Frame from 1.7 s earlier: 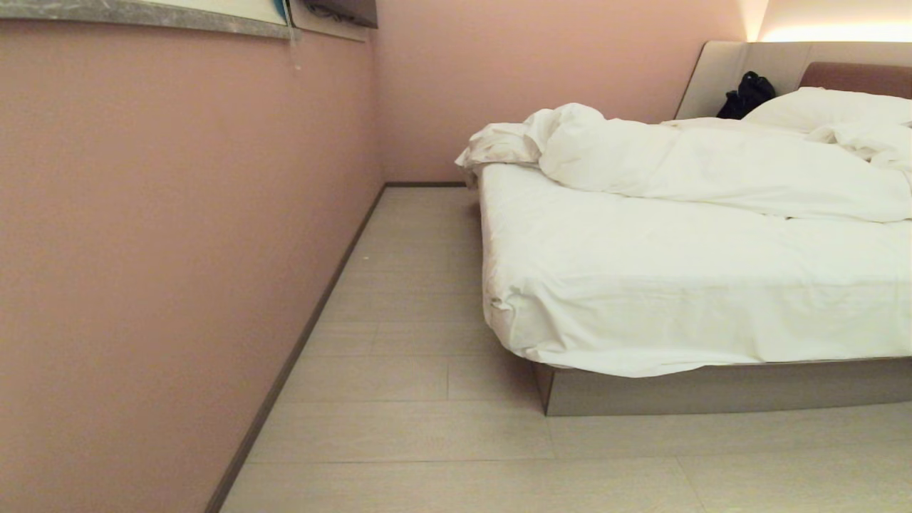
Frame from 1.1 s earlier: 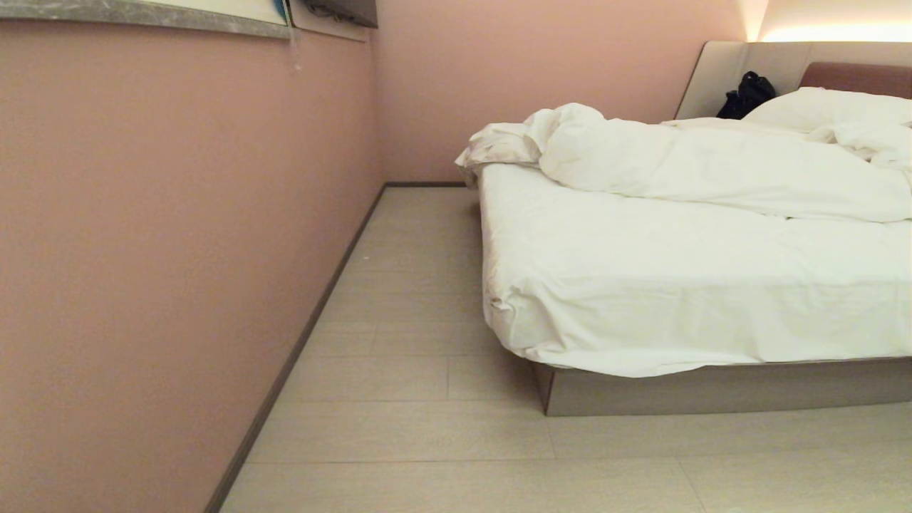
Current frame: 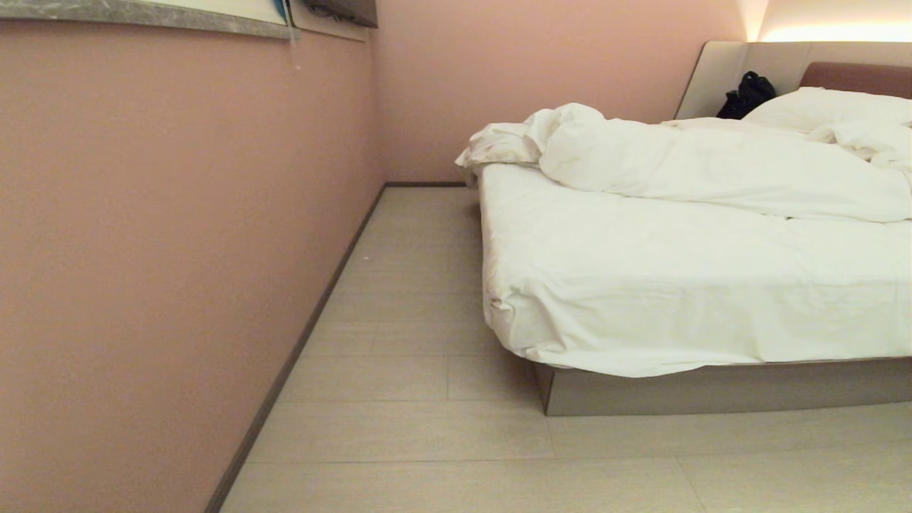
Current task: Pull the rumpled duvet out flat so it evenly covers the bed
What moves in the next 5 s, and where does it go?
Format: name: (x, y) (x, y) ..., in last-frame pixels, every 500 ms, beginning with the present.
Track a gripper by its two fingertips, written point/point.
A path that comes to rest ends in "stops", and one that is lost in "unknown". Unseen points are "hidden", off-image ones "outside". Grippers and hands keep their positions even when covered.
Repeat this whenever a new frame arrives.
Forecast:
white duvet: (704, 164) (704, 164) (708, 171) (712, 179) (716, 186) (718, 187) (718, 188) (710, 190) (702, 192) (693, 194) (681, 195)

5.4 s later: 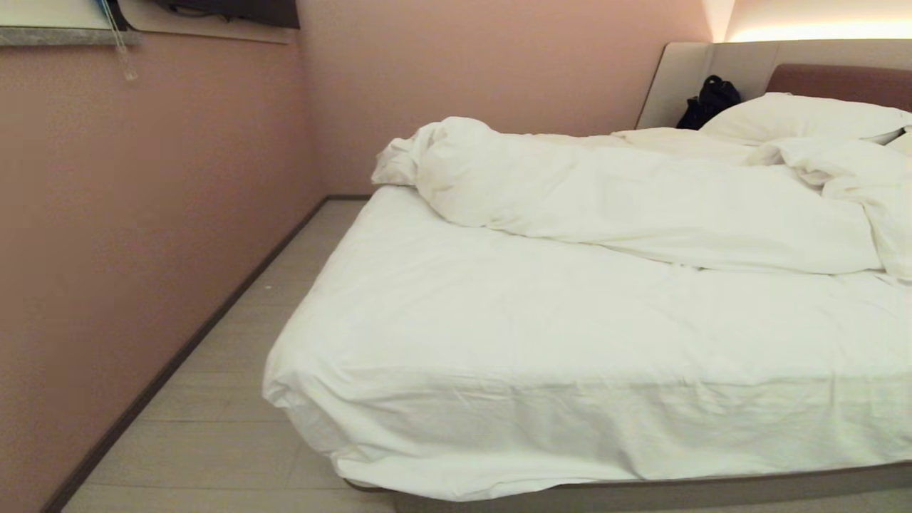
white duvet: (670, 197) (656, 198) (642, 198) (637, 199) (638, 200) (642, 208) stops

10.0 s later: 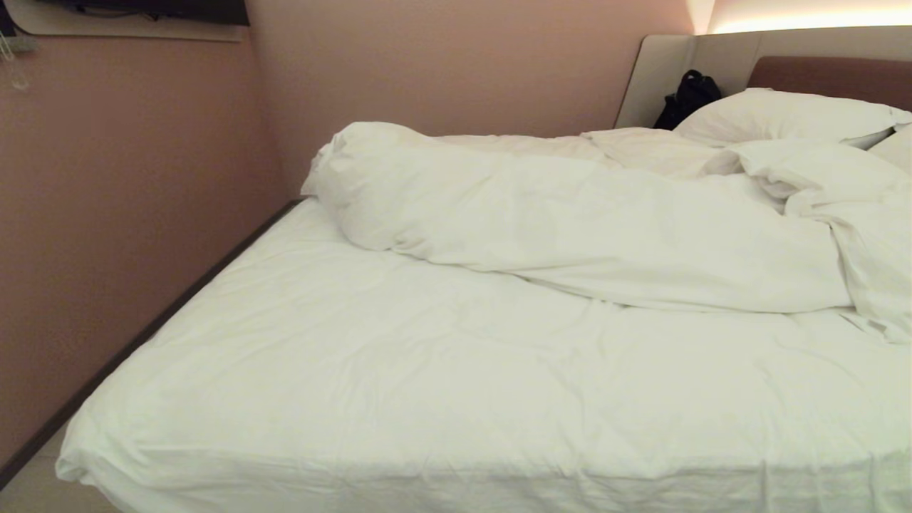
robot's right gripper: outside outside outside outside (841, 281)/(842, 281) (714, 235)/(714, 235) (652, 266)/(652, 266) (610, 270)/(629, 260) (570, 265)/(607, 243) (560, 259)/(602, 237) (575, 265)/(615, 246)

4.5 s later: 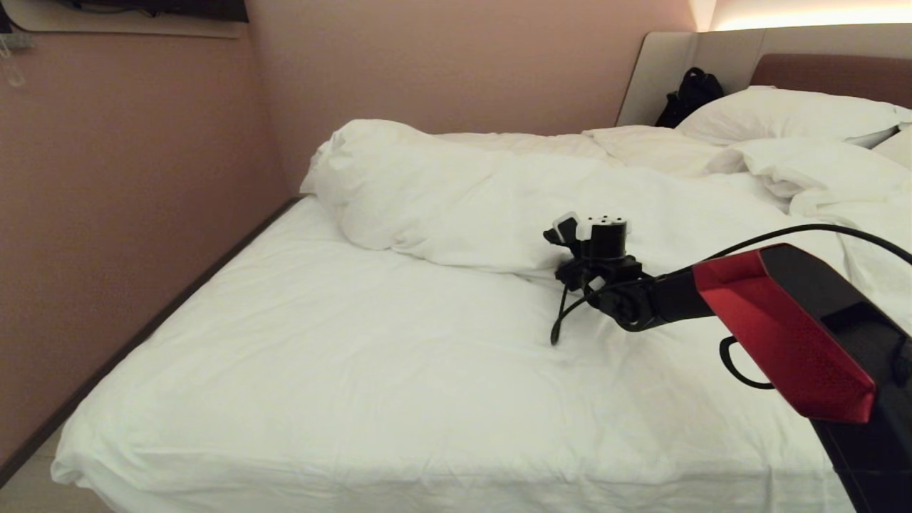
white duvet: (641, 217) (641, 215) (641, 214) (640, 210) (636, 211) (631, 222) (626, 232) (638, 268) (648, 287) stops
robot's right gripper: (560, 259)/(601, 237) (574, 265)/(616, 245) (594, 256)/(602, 253) (598, 223)/(598, 223) (612, 175)/(612, 175) (646, 123)/(647, 123) (747, 161)/(747, 161) (816, 319)/(817, 319) (805, 381)/(805, 381) (829, 359)/(830, 359) outside

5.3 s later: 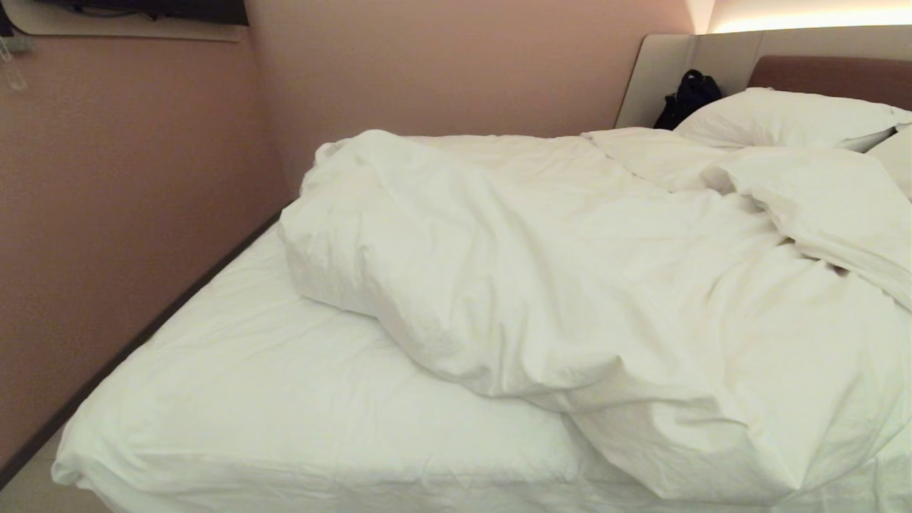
robot's right gripper: outside outside outside outside outside outside outside outside (815, 465)/(815, 465) (722, 475)/(722, 475) (706, 502)/(718, 466)

